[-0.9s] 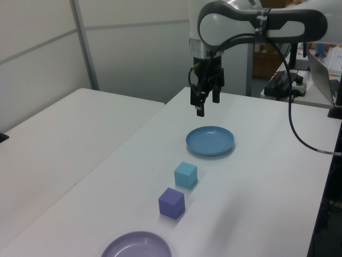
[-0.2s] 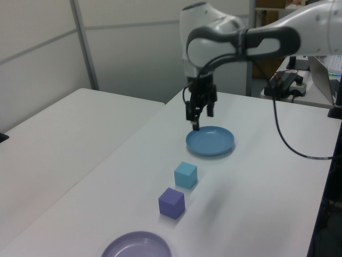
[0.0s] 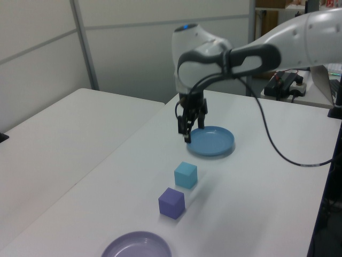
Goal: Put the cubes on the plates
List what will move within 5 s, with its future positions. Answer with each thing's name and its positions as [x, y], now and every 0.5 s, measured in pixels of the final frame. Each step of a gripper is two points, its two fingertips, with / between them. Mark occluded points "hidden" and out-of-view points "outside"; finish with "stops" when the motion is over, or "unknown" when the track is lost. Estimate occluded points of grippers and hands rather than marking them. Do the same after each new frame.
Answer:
light blue cube: [186, 175] [186, 175] [186, 176] [189, 158] [204, 131] [208, 138] [200, 140] [198, 140] [198, 140] hidden hidden
purple cube: [172, 203] [172, 203] [172, 203] [172, 203] [172, 203] [172, 203] [172, 203] [172, 203] [172, 203] [173, 202] [165, 200]
gripper: [201, 129]/[189, 143] [200, 156]/[188, 170] [195, 171]/[182, 185] [191, 156]/[181, 165] [211, 131]/[201, 137] [215, 132]/[203, 139] [198, 127]/[180, 135] [177, 154]/[159, 167] [174, 188]/[160, 206] [185, 191]/[173, 210] [176, 195]/[168, 208]

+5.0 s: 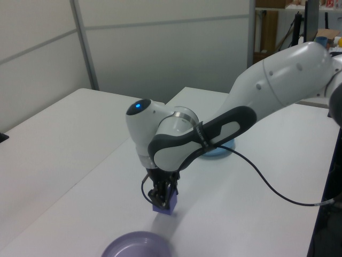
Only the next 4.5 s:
purple cube: [165, 200] [143, 223] [145, 250] [146, 255] stops
gripper: [176, 195]/[168, 208] [154, 216]/[146, 232] [149, 245]/outside [154, 201]/[142, 231] [195, 126]/[180, 145] [219, 107]/[201, 120] [213, 104]/[196, 118] stops

